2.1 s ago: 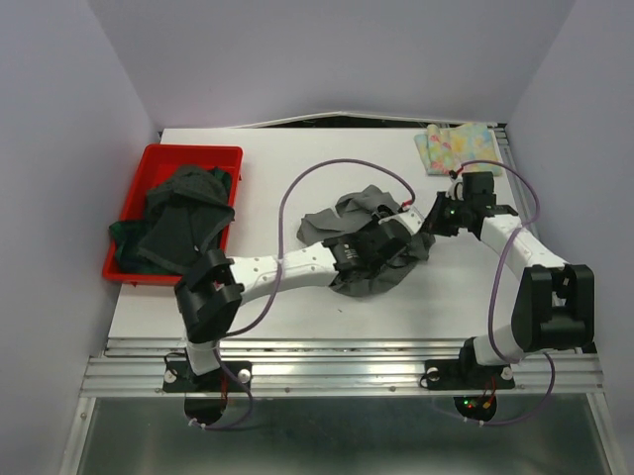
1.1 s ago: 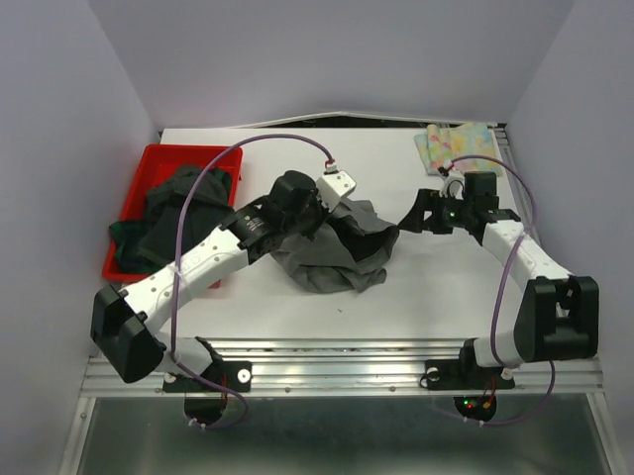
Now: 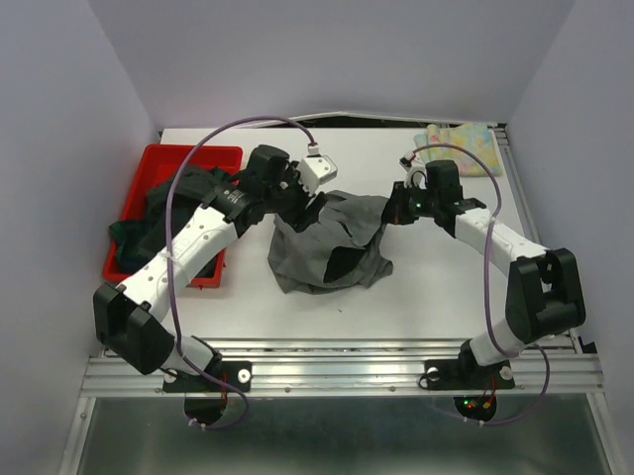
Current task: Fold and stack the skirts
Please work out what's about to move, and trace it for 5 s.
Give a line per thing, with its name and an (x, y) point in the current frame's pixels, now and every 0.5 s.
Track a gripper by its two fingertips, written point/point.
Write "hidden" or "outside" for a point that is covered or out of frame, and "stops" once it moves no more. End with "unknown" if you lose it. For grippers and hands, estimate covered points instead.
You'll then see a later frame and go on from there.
gray pleated skirt: (328, 241) (329, 243) (327, 240) (328, 239) (328, 239) (320, 238) (332, 194) (338, 170) (335, 168) (341, 113) (343, 91)
robot's left gripper: (304, 201)/(318, 219) (319, 239)/(337, 270) (329, 253)/(343, 282) (308, 231)/(319, 246) (294, 207)/(294, 207) (278, 194)/(278, 194) (262, 138)/(262, 138) (263, 111)/(263, 111) (269, 109)/(269, 109) (275, 55)/(275, 55) (280, 78)/(280, 78)
robot's right gripper: (375, 217)/(375, 217) (371, 221)/(371, 221) (371, 222)/(371, 222) (379, 220)/(379, 220) (378, 220)/(388, 219) (382, 228)/(383, 228) (403, 149)/(403, 149) (432, 101)/(432, 101) (425, 100)/(425, 100) (421, 49)/(421, 49) (421, 65)/(421, 65)

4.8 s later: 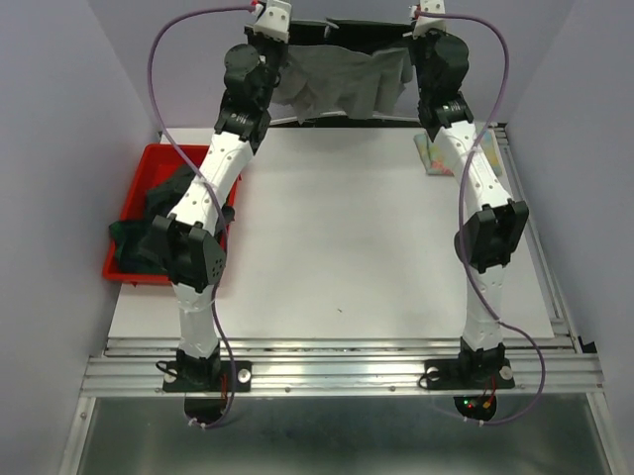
gray pleated skirt: (344, 67) (341, 127) (338, 186) (341, 208) (343, 215) (343, 214) (342, 214) (342, 214) (345, 218) stops
robot's left gripper: (275, 20)/(275, 20) (283, 195)/(283, 195) (286, 227)/(286, 227) (297, 255)/(303, 278) (318, 237)/(323, 246) (365, 233)/(372, 254) (406, 237)/(412, 258) (405, 257)/(405, 257) (416, 270)/(418, 285) (379, 190)/(390, 204) (309, 233)/(317, 245)
robot's right gripper: (430, 24)/(430, 24) (400, 192)/(400, 192) (408, 218)/(408, 218) (397, 266)/(407, 237) (384, 213)/(395, 204) (420, 184)/(435, 187) (405, 190)/(417, 193) (408, 191)/(408, 191) (405, 186)/(405, 186) (420, 156)/(433, 157) (412, 231)/(424, 232)

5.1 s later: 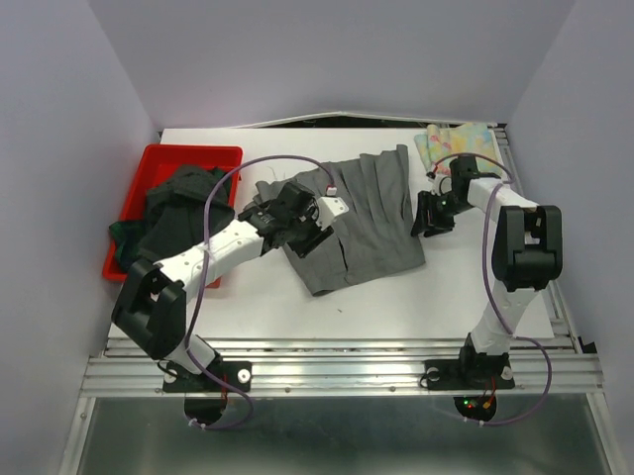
robot's left gripper: (305, 234)/(314, 247) (290, 222)/(302, 231) (307, 205)/(321, 213) (306, 207)/(320, 210) (312, 202)/(313, 203) (299, 193)/(310, 193) (309, 200)/(313, 200) (311, 194)/(311, 194) (302, 198)/(313, 196) (310, 205)/(316, 204) (306, 208)/(317, 205)
robot's right gripper: (412, 234)/(423, 235) (410, 241)/(410, 241) (410, 241)/(410, 241) (410, 241)/(410, 241) (406, 240)/(413, 241) (405, 240)/(416, 241) stops

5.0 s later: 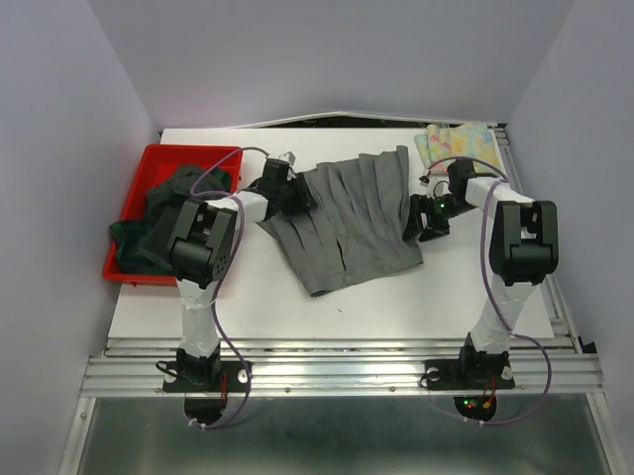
gray pleated skirt: (346, 219) (346, 219) (343, 213) (341, 207) (343, 205) (343, 205) (350, 202) (353, 200) (357, 198) stops
robot's left gripper: (306, 208)/(317, 205) (316, 203)/(316, 203) (312, 191)/(312, 191) (315, 170)/(315, 170) (316, 177)/(316, 177) (299, 186)/(314, 185) (277, 223)/(289, 239) (312, 252)/(311, 274) (320, 268)/(320, 268) (329, 264)/(326, 279) (342, 258)/(338, 272)
robot's right gripper: (403, 239)/(419, 241) (403, 239)/(419, 241) (405, 239)/(420, 241) (404, 241)/(417, 242) (401, 245)/(410, 247) (399, 256)/(399, 256) (419, 232)/(419, 232) (428, 229)/(428, 229) (434, 219)/(434, 219) stops

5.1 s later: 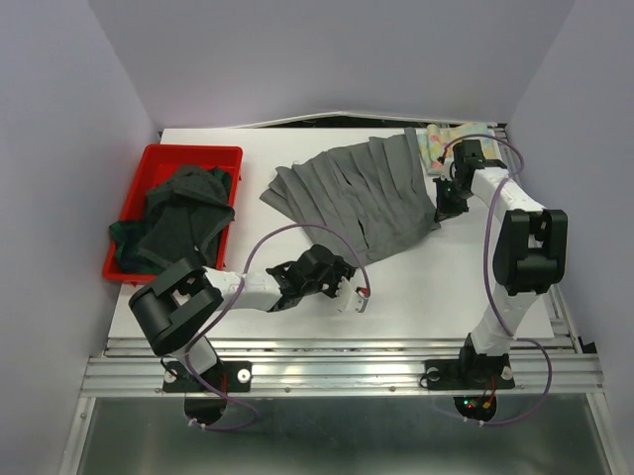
gray pleated skirt: (359, 198) (359, 198) (356, 201) (350, 210) (348, 218) (349, 220) (349, 220) (349, 220) (349, 220) (347, 221) (339, 236)
robot's left gripper: (343, 258)/(338, 272) (344, 262)/(338, 275) (345, 275)/(345, 275) (378, 302)/(378, 302) (392, 287)/(390, 305) (303, 241)/(311, 257) (283, 253)/(290, 276) (271, 246)/(280, 268) (277, 245)/(283, 269) (280, 261)/(280, 261) (270, 260)/(270, 260)
robot's right gripper: (436, 220)/(436, 220) (436, 220)/(436, 220) (438, 220)/(438, 220) (434, 222)/(434, 222) (409, 184)/(425, 180) (408, 193)/(427, 181) (402, 288)/(412, 270) (395, 295)/(402, 276) (399, 281)/(400, 281) (402, 275)/(402, 275) (407, 277)/(407, 277)

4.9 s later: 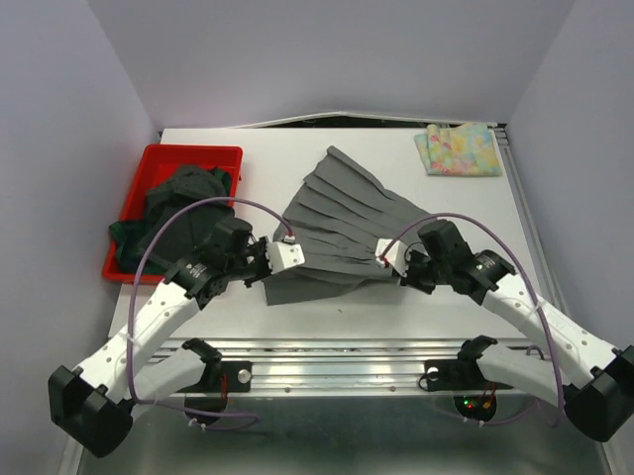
gray pleated skirt: (341, 236) (331, 235) (338, 227) (348, 219) (345, 207) (338, 206) (330, 214) (330, 215) (332, 207) (332, 209) (331, 214)
robot's left gripper: (271, 263)/(271, 263) (281, 215)/(281, 215) (301, 169)/(301, 169) (325, 150)/(325, 150) (322, 150)/(324, 153) (295, 121)/(315, 138) (288, 201)/(305, 213) (301, 210)/(311, 218) (298, 186)/(310, 203) (326, 191)/(343, 209) (329, 249)/(347, 264)
robot's right gripper: (406, 277)/(406, 277) (403, 280)/(403, 280) (414, 245)/(414, 245) (424, 224)/(424, 224) (412, 216)/(413, 215) (407, 226)/(409, 226) (372, 268)/(375, 269) (362, 235)/(373, 239) (372, 240)/(382, 242) (366, 252)/(367, 253) (362, 262)/(362, 262)

